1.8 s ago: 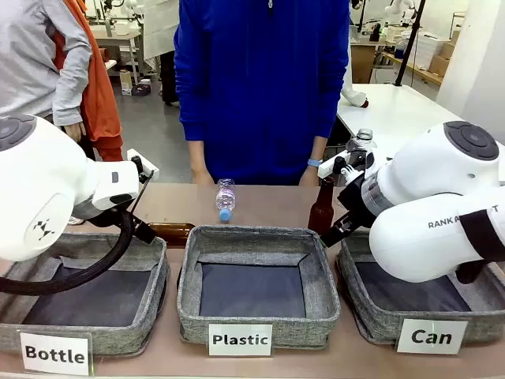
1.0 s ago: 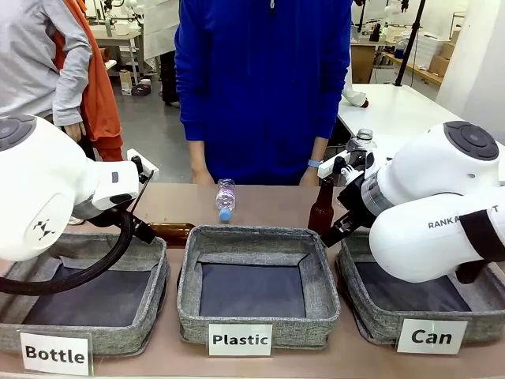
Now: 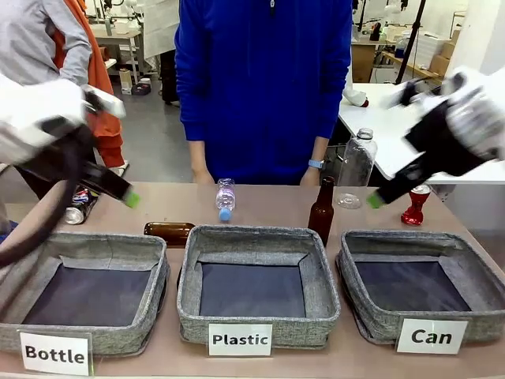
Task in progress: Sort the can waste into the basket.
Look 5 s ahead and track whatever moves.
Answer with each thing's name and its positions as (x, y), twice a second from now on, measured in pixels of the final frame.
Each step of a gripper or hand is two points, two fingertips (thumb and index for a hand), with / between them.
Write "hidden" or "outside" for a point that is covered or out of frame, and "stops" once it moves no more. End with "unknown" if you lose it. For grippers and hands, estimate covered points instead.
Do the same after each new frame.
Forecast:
small plastic bottle with pink label: (226, 198) (226, 198) (226, 198) (226, 198) (230, 189) (243, 205) (259, 242) (275, 279) (278, 287) stops
hand on the left: (214, 189)/(206, 199) (214, 189)/(206, 199) (227, 164)/(226, 172) (235, 180)/(231, 185) (236, 182)/(229, 197) (240, 173)/(232, 194) (248, 175)/(239, 193) (256, 177)/(246, 191) (233, 182)/(224, 194) (203, 188)/(195, 197) (197, 189)/(190, 198)
hand on the right: (301, 189)/(307, 199) (301, 189)/(307, 199) (301, 189)/(308, 199) (302, 189)/(309, 199) (303, 189)/(309, 199) (305, 189)/(311, 199) (307, 189)/(313, 199) (310, 188)/(316, 198) (304, 189)/(310, 198) (295, 189)/(302, 199) (290, 182)/(295, 191)
robot's left gripper: (136, 206)/(107, 193) outside outside outside outside stops
robot's right gripper: (397, 184)/(368, 203) outside outside outside outside (490, 212)/(484, 203) (475, 190)/(458, 200) (468, 176)/(455, 192) (452, 183)/(443, 203) (440, 197)/(432, 214) (427, 202)/(420, 216)

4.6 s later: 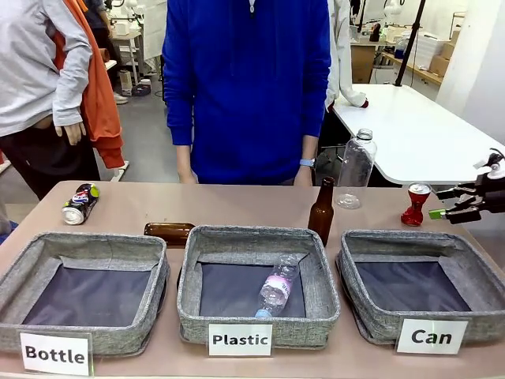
brown glass bottle: (321, 216) (321, 216) (321, 216) (321, 216) (321, 216) (307, 203) (275, 174) (255, 159) (227, 166) (141, 201) (110, 277)
crushed red can: (416, 205) (416, 205) (416, 205) (418, 205) (424, 205) (443, 189) (467, 185) (456, 222) (442, 235) (441, 238) (416, 279)
hand on the left: (196, 189)/(189, 198) (197, 189)/(190, 198) (198, 189)/(190, 198) (200, 188)/(192, 198) (204, 188)/(197, 197) (208, 187)/(201, 196) (218, 182)/(213, 191) (239, 163)/(233, 178) (233, 153)/(220, 177) (161, 189)/(131, 206) (128, 259)/(92, 277)
hand on the right: (294, 189)/(301, 199) (289, 180)/(294, 190) (284, 170)/(287, 180) (288, 173)/(290, 182) (305, 196)/(308, 202) (303, 203)/(302, 202) (272, 181)/(265, 175) (249, 163)/(245, 163) (256, 161)/(248, 172) (285, 171)/(289, 177) (306, 181)/(311, 186)
robot's right gripper: (437, 199)/(430, 215) (424, 202)/(418, 215) (414, 200)/(408, 213) (403, 204)/(401, 207) (404, 205)/(404, 205) (420, 193)/(420, 193) (443, 181)/(443, 181) (433, 259)/(433, 259) (423, 243)/(434, 260) (422, 240)/(435, 262) (422, 231)/(440, 262)

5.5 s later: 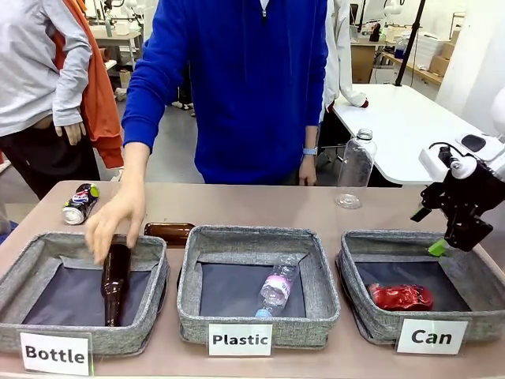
crushed red can: (401, 298) (398, 293) (396, 288) stops
large clear plastic bottle: (356, 170) (356, 170) (356, 170) (356, 170) (356, 170) (356, 170) (358, 170) (357, 166) (327, 159) (283, 176) (260, 248)
hand on the left: (130, 246)/(99, 263) (159, 219)/(138, 233) (187, 192)/(177, 203) (195, 187)/(187, 197) (197, 187)/(190, 197) (201, 186)/(193, 197) (209, 187)/(201, 197) (214, 187)/(207, 197) (216, 187)/(209, 197) (215, 185)/(208, 195) (210, 183)/(205, 192)
hand on the right: (301, 184)/(307, 189) (296, 186)/(302, 192) (291, 188)/(298, 196) (292, 187)/(299, 194) (296, 185)/(303, 191) (304, 182)/(313, 188) (329, 170)/(354, 184) (340, 159)/(360, 182) (325, 148)/(315, 171) (292, 157)/(266, 172) (280, 181)/(246, 197)
robot's left gripper: outside outside outside outside outside outside outside (85, 158)/(57, 174) (61, 185)/(22, 183) (68, 187)/(30, 184) (93, 199)/(62, 198)
robot's right gripper: (415, 222)/(431, 252) (412, 216)/(428, 234) (428, 186)/(447, 171) (434, 172)/(455, 147) stops

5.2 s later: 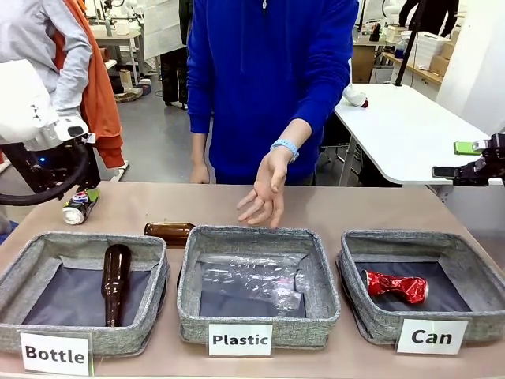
small plastic bottle with pink label: (284, 287) (285, 274) stops
large clear plastic bottle: (251, 277) (243, 295) stops
black Pepsi can: (80, 204) (80, 204) (80, 204) (80, 204) (79, 201) (61, 188) (0, 201) (18, 193) (64, 175) hidden hidden
brown glass bottle: (180, 235) (180, 235) (180, 235) (180, 235) (180, 235) (180, 235) (180, 235) (211, 187) (219, 169) (184, 197) (138, 237)
hand on the left: (208, 182)/(204, 190) (209, 184)/(203, 193) (205, 185)/(198, 195) (199, 186)/(191, 196) (200, 186)/(194, 195) (218, 178)/(213, 189) (187, 220)/(182, 244) (213, 173)/(214, 202) (211, 158)/(218, 185) (179, 185)/(176, 209) (139, 222)/(122, 244)
hand on the right: (275, 190)/(238, 208) (282, 181)/(258, 183) (305, 188)/(311, 197) (296, 189)/(303, 198) (294, 189)/(301, 199) (297, 189)/(305, 199) (306, 189)/(312, 199) (305, 190)/(312, 200) (305, 190)/(311, 200) (305, 189)/(312, 198) (306, 187)/(312, 195)
robot's left gripper: (93, 200)/(63, 199) (100, 209)/(70, 207) (94, 212)/(81, 211) (90, 211)/(86, 211) (89, 210)/(87, 210) (75, 200)/(74, 200) (7, 228)/(7, 227) (26, 220)/(25, 219) (78, 195)/(78, 195) (91, 181)/(91, 180) outside

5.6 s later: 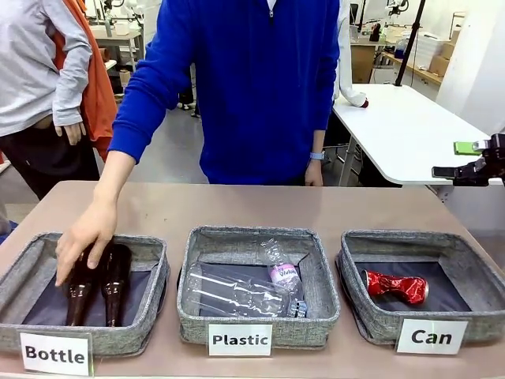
black Pepsi can: hidden hidden (83, 162) (287, 192) (410, 221) (424, 244) (420, 247) (415, 248) (410, 261) stops
hand on the left: (92, 266)/(58, 285) (166, 207)/(149, 217) (205, 175)/(198, 180) (190, 182)/(183, 190) (187, 186)/(181, 196) outside outside outside outside (223, 187)/(216, 197) (210, 188)/(202, 197)
hand on the right: (307, 185)/(313, 193) (297, 187)/(304, 196) (291, 189)/(298, 198) outside outside (291, 189)/(299, 198) outside outside (325, 192)/(331, 201) (322, 191)/(327, 201) (307, 190)/(312, 200)
robot's left gripper: outside outside (91, 190)/(91, 188) (331, 212)/(331, 210) (431, 221)/(430, 219) (434, 265)/(434, 263) (432, 269)/(423, 240) (429, 272)/(418, 236) (423, 270)/(410, 229) (373, 220)/(358, 186) (248, 189)/(229, 166)
robot's right gripper: (433, 172)/(453, 148) (433, 172)/(453, 148) (433, 172)/(453, 148) (448, 174)/(469, 150) outside outside outside outside outside outside (452, 192)/(481, 166)

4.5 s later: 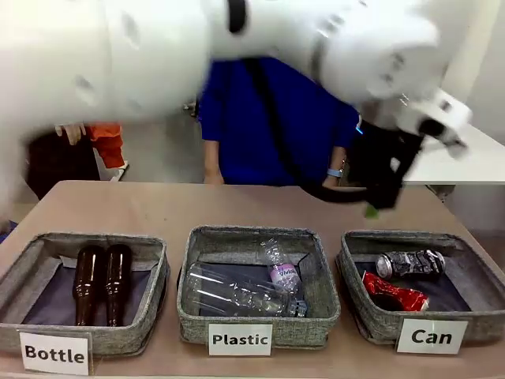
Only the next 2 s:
hand on the left: (223, 187)/(216, 197) (210, 188)/(202, 197) (202, 187)/(195, 197) stops
hand on the right: (322, 191)/(327, 201) (307, 190)/(312, 200) (301, 189)/(307, 199) stops
robot's left gripper: (373, 220)/(358, 186) (248, 189)/(229, 166) (109, 186)/(99, 190) (9, 157)/(29, 189) (13, 161)/(32, 193)
robot's right gripper: outside (452, 192)/(481, 166) (382, 198)/(394, 171) (365, 181)/(368, 148) (364, 182)/(366, 149)

